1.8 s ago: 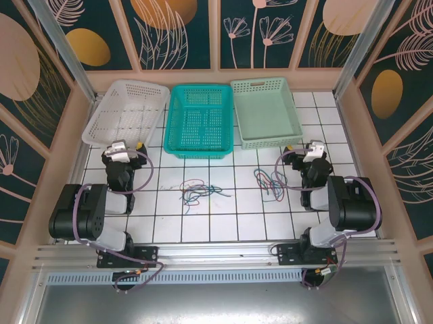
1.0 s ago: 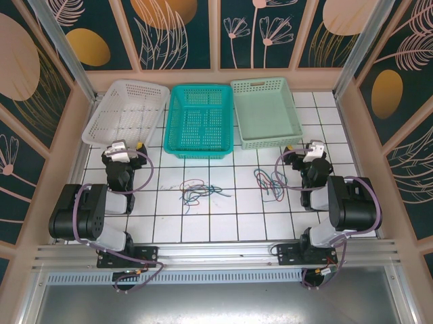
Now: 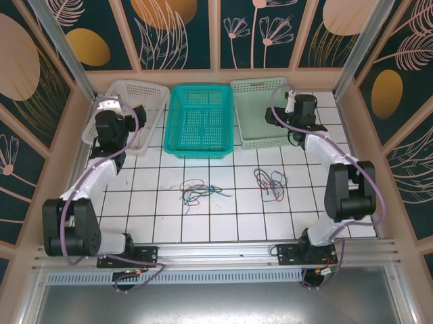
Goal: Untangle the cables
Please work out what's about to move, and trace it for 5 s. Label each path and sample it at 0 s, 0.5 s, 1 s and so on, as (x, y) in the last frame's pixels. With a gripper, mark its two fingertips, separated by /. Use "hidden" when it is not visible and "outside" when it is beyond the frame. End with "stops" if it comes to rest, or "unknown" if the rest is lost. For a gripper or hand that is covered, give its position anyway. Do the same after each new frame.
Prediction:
white plastic basket: (127, 116) (127, 116) (129, 117) (136, 120) stops
pale green plastic basket: (266, 113) (266, 113) (273, 118) stops
green cable: (273, 183) (273, 183) (273, 183) (273, 183) (273, 183) (273, 183) (273, 183) (273, 183) (273, 183) (269, 180) (262, 176)
robot's left gripper: (116, 112)/(137, 107) (138, 123)/(154, 120) (155, 125)/(169, 123) (165, 124)/(178, 122) (158, 121)/(178, 118) (168, 123)/(190, 123) (189, 148)/(210, 155) (203, 157)/(222, 167) (207, 153)/(226, 164) (206, 153)/(226, 163) (228, 152)/(244, 169)
robot's right gripper: (270, 112)/(286, 113) (271, 123)/(284, 127) (283, 127)/(295, 133) (286, 122)/(299, 127) (271, 137)/(284, 140) (259, 172)/(270, 173) (250, 179)/(260, 179) (259, 177)/(269, 178) (263, 181)/(269, 181) (267, 182)/(267, 182) (257, 170)/(257, 170)

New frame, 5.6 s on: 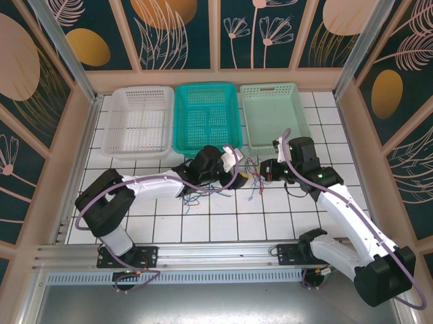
green cable: (254, 170) (253, 171) (251, 169) (249, 167) (247, 165) (246, 165) (246, 164) (247, 159) (246, 158) (244, 161) (241, 165)
red cable: (258, 176) (257, 177) (261, 179) (266, 180) (272, 181) (265, 188) (261, 189) (258, 189) (256, 190) stops
robot's left gripper: (237, 162)/(247, 176) (240, 164)/(247, 173) (243, 166)/(243, 166) (235, 167)/(235, 167) (228, 161)/(229, 161) (232, 159)/(232, 159) (230, 159)/(230, 159) (232, 155)/(232, 155) (229, 155)/(229, 155) (228, 156)/(228, 156) (228, 159)/(228, 159)
robot's right gripper: (260, 168)/(260, 168) (260, 167)/(260, 167) (267, 164)/(267, 164) (278, 167)/(278, 167) (284, 174)/(284, 174) (274, 170)/(289, 174) (266, 164)/(280, 168) (261, 173)/(270, 177) (263, 174)/(274, 179) (258, 183)/(269, 186) (254, 181)/(267, 182)

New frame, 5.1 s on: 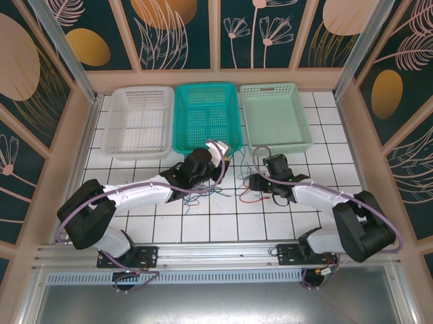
green cable: (241, 165) (236, 164) (231, 169) (230, 177) (230, 174) (231, 182) (230, 187) (230, 182) (231, 169) (231, 161) (233, 159)
blue cable: (248, 184) (248, 186) (247, 190) stops
robot's left gripper: (228, 159)/(228, 160) (220, 158)/(220, 158) (217, 164)/(218, 164) (220, 177)/(220, 177) (220, 171)/(221, 171) (221, 178)/(221, 178) (217, 188)/(217, 188) (212, 177)/(212, 177) (213, 161)/(214, 161) (214, 157)/(214, 158) (216, 155)/(216, 155)
robot's right gripper: (253, 182)/(266, 183) (259, 178)/(267, 180) (264, 178)/(269, 180) (269, 178)/(279, 181) (254, 182)/(267, 184) (253, 184)/(266, 185) (254, 183)/(267, 185) (260, 172)/(274, 175) (254, 165)/(267, 169) (247, 162)/(258, 166) (242, 164)/(252, 167)

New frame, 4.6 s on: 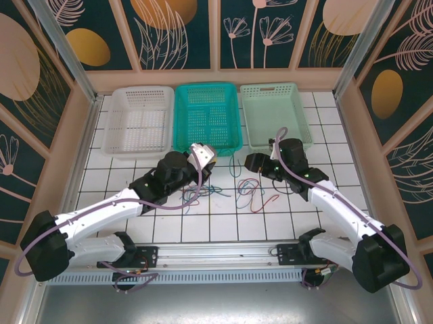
green cable: (230, 161) (234, 159) (239, 157) (248, 148) (248, 152) (248, 154) (250, 151) (251, 148) (248, 149) (243, 151) (237, 152)
robot's left gripper: (214, 157)/(215, 157) (217, 155)/(217, 155) (216, 157)/(221, 163) (201, 144)/(221, 164) (228, 137)/(240, 162) (238, 148)/(245, 169) (238, 155)/(241, 162) (227, 147)/(227, 148) (200, 136)/(200, 136) (186, 136)/(186, 136) (190, 131)/(190, 131)
robot's right gripper: (246, 161)/(257, 165) (241, 163)/(251, 167) (251, 158)/(251, 159) (265, 158)/(266, 158) (266, 161)/(266, 161) (266, 161)/(266, 161) (267, 158)/(267, 158) (278, 157)/(278, 157) (292, 150)/(292, 151) (279, 161)/(279, 161) (279, 166)/(279, 166)

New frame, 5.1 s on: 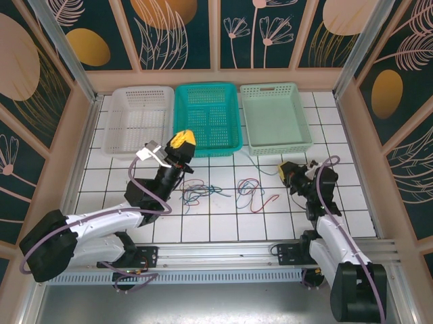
green cable: (236, 153) (157, 84) (145, 113) (136, 106) (140, 116) (146, 129) (153, 133) stops
robot's left gripper: (189, 131)/(190, 131) (113, 110)/(113, 110) (119, 116)/(120, 116) (111, 111)/(112, 111) (120, 122)/(120, 122) (109, 129)/(134, 120) (107, 133)/(131, 121) (115, 140)/(136, 130) (125, 133)/(146, 126) (145, 130)/(164, 126) (161, 128)/(161, 128)
robot's right gripper: (280, 164)/(280, 166) (290, 141)/(298, 150) (288, 147)/(297, 156) (288, 149)/(297, 158) (285, 154)/(295, 164) (274, 175)/(286, 183) (273, 187)/(284, 195) (274, 189)/(279, 194) stops

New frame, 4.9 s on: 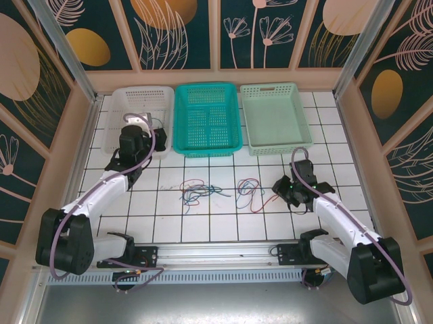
green cable: (155, 132) (153, 126) (148, 123) (143, 124) (145, 127) stops
red cable: (256, 194) (256, 194) (256, 194) (256, 194) (256, 194) (256, 194) (257, 194) (258, 194) (260, 194) (265, 190) (272, 184)
blue cable: (246, 193) (246, 193) (246, 193) (246, 193) (246, 193) (246, 193) (247, 194) (249, 195) (250, 195) (255, 184) (261, 169)
robot's left gripper: (160, 130)/(162, 130) (152, 115)/(153, 115) (146, 120)/(146, 120) (137, 131)/(156, 132) (128, 122)/(154, 119) (199, 144)/(217, 155) (238, 169)/(247, 183) (247, 178)/(254, 190) (248, 186)/(252, 195) (248, 183)/(248, 183) (247, 143)/(247, 143)
robot's right gripper: (276, 189)/(280, 192) (277, 188)/(281, 191) (277, 187)/(280, 190) (277, 187)/(280, 189) (277, 185)/(283, 189) (274, 192)/(282, 198) (272, 197)/(274, 199) (276, 195)/(276, 195) (278, 194)/(278, 194) (282, 192)/(282, 193) (293, 189)/(293, 189)

